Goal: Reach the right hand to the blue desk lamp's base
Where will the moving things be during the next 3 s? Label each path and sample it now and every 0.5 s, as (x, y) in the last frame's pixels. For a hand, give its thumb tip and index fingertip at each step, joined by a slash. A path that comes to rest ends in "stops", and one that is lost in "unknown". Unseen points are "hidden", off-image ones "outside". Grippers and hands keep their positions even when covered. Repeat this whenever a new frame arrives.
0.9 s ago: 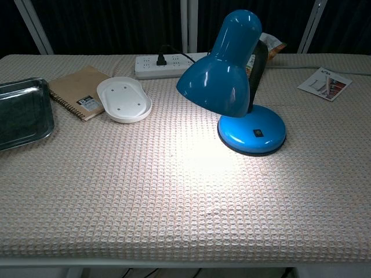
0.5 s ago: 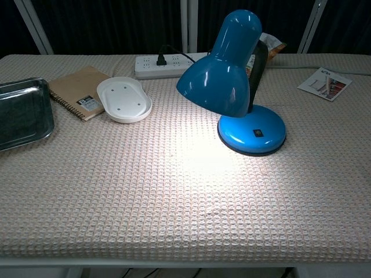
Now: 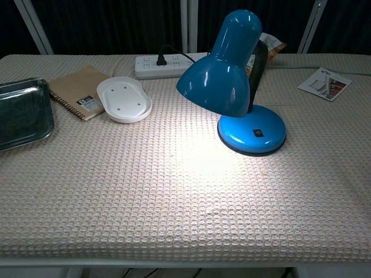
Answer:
right robot hand: outside outside (308, 160)/(277, 119) (277, 160)/(248, 124) (282, 162)/(253, 127) (284, 166)/(255, 128) (281, 166)/(254, 129)

